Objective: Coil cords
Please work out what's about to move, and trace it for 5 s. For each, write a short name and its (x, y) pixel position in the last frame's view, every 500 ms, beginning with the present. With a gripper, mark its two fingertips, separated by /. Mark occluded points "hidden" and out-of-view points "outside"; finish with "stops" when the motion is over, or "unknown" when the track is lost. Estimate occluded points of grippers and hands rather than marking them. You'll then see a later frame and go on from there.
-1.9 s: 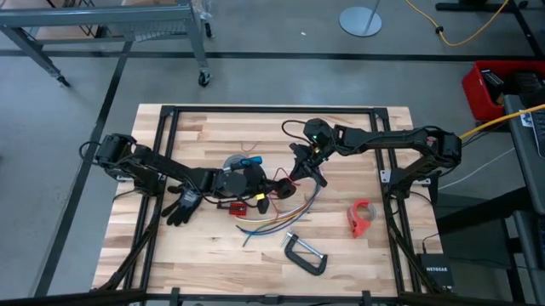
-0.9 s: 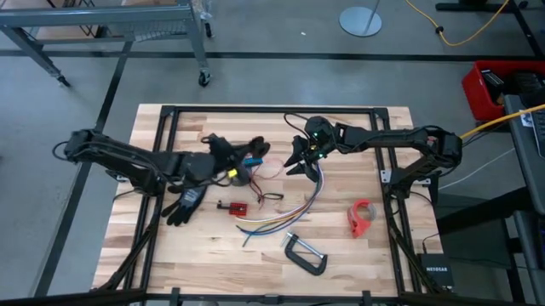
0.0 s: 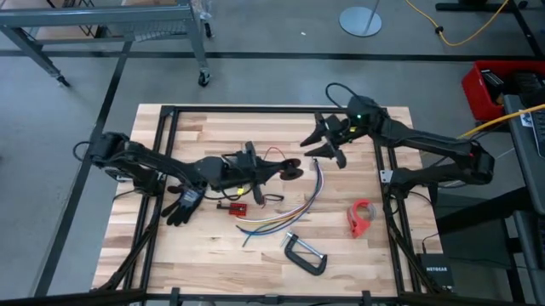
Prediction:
black wire spool: (291, 169) (299, 174) (299, 173) (299, 177) (299, 181) (298, 178) (298, 177) (297, 178) (298, 177) (299, 177) (298, 167)
robot's left gripper: (285, 164)/(285, 164) (293, 169)/(293, 169) (294, 169)/(294, 169) (294, 172)/(294, 172) (294, 177)/(294, 177) (293, 173)/(293, 173) (293, 171)/(293, 171) (293, 171)/(293, 171) (292, 170)/(292, 170) (293, 170)/(292, 171) (289, 162)/(289, 170)
robot's right gripper: (305, 156)/(301, 147) (314, 164)/(310, 156) (312, 166)/(309, 158) (307, 173)/(305, 164) (306, 175)/(303, 166) (306, 174)/(302, 165) (308, 172)/(304, 162) (301, 176)/(297, 166) (300, 174)/(299, 171) (300, 174)/(300, 173) (300, 169)/(299, 169)

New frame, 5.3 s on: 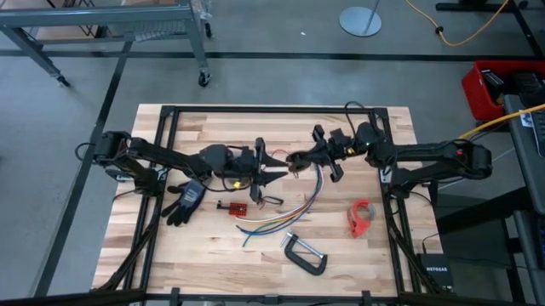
black wire spool: (298, 162) (302, 150) (304, 143) (304, 142) (305, 142) (306, 139) (306, 139) (305, 143) (305, 148) (305, 153) (297, 156)
robot's left gripper: (289, 166)/(288, 173) (287, 171)/(288, 176) (291, 163)/(293, 168) (291, 161)/(294, 165) (295, 160)/(297, 164) (295, 159)/(297, 164) (295, 157)/(297, 161) (296, 158)/(297, 161) (294, 155)/(294, 155) (285, 157)/(285, 157) (282, 155)/(282, 155)
robot's right gripper: (299, 156)/(299, 156) (304, 140)/(304, 140) (306, 139)/(306, 139) (306, 141)/(306, 141) (306, 139)/(306, 139) (308, 135)/(308, 134) (307, 138)/(307, 138) (307, 136)/(307, 136) (307, 140)/(307, 140) (306, 149)/(306, 148) (300, 153)/(300, 153)

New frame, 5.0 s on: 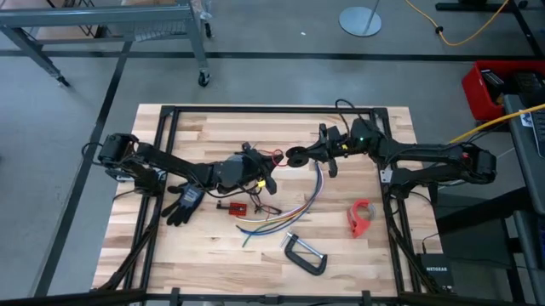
black wire spool: (297, 156) (298, 160) (299, 164) (301, 154) (303, 144) (301, 141) (296, 142) (301, 135) (300, 129) (297, 131) (294, 136)
robot's left gripper: (282, 155)/(282, 155) (279, 148)/(279, 148) (275, 142)/(275, 142) (276, 137)/(276, 137) (273, 121)/(273, 121) (282, 120)/(282, 120) (294, 124)/(294, 124) (292, 118)/(292, 118) (295, 127)/(295, 127) (294, 123)/(294, 123) (295, 137)/(295, 137)
robot's right gripper: (300, 153)/(300, 153) (302, 156)/(302, 156) (304, 161)/(304, 161) (306, 147)/(306, 147) (308, 142)/(308, 142) (312, 132)/(312, 132) (302, 140)/(302, 140) (308, 137)/(308, 137) (308, 127)/(308, 127) (295, 138)/(295, 138) (292, 131)/(292, 131)

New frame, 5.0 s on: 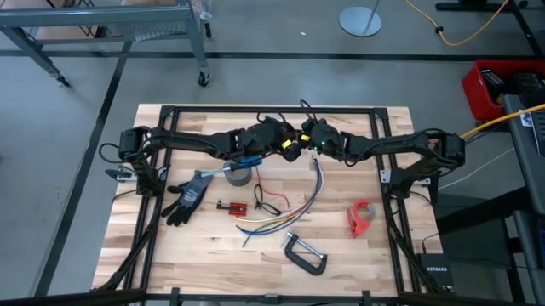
black wire spool: (294, 136) (287, 131) (283, 128) (282, 130) (288, 140) (295, 149) (299, 156) (306, 160) (311, 162) (315, 165) (319, 167)
robot's left gripper: (295, 137)/(295, 137) (291, 144)/(291, 144) (290, 148)/(290, 148) (286, 148)/(286, 148) (284, 149)/(284, 149) (283, 149)/(283, 149) (287, 149)/(288, 151) (284, 152)/(288, 157) (283, 167)/(285, 173) (287, 161)/(290, 166) (290, 172)/(292, 178)
robot's right gripper: (292, 131)/(292, 131) (292, 129)/(292, 129) (289, 127)/(289, 127) (288, 128)/(288, 128) (293, 139)/(293, 139) (302, 150)/(302, 149) (304, 154)/(304, 154) (312, 159)/(312, 159) (318, 158)/(318, 158) (323, 163)/(323, 163) (323, 164)/(323, 164)

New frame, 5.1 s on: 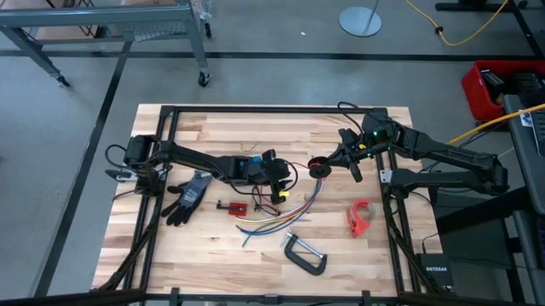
robot's left gripper: (291, 174)/(292, 180) (292, 165)/(293, 170) (291, 159)/(293, 164) (292, 169)/(293, 175) (292, 165)/(293, 171) (292, 171)/(294, 177) (292, 168)/(294, 173) (292, 169)/(294, 174) (292, 165)/(294, 171) stops

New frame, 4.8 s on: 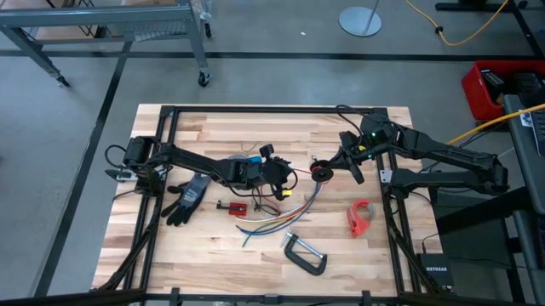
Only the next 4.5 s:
black wire spool: (321, 171) (321, 170) (319, 167) (318, 160) (305, 147) (291, 134) (285, 129) (290, 130) (301, 131) (308, 140)
thin red wire: (281, 180) (281, 179) (280, 176) (284, 170) stops
robot's left gripper: (291, 162)/(293, 167) (292, 164)/(292, 165) (291, 154)/(291, 154) (292, 141)/(292, 141) (299, 138)/(299, 138) (300, 144)/(300, 144) (289, 149)/(289, 149) (284, 151)/(285, 153) (284, 152)/(284, 152) (281, 151)/(281, 151)
robot's right gripper: (325, 168)/(325, 167) (325, 166)/(325, 166) (325, 164)/(325, 164) (325, 157)/(325, 157) (311, 146)/(311, 146) (297, 132)/(297, 132) (292, 127)/(292, 127) (296, 128)/(296, 128) (306, 128)/(306, 128) (316, 142)/(316, 142)

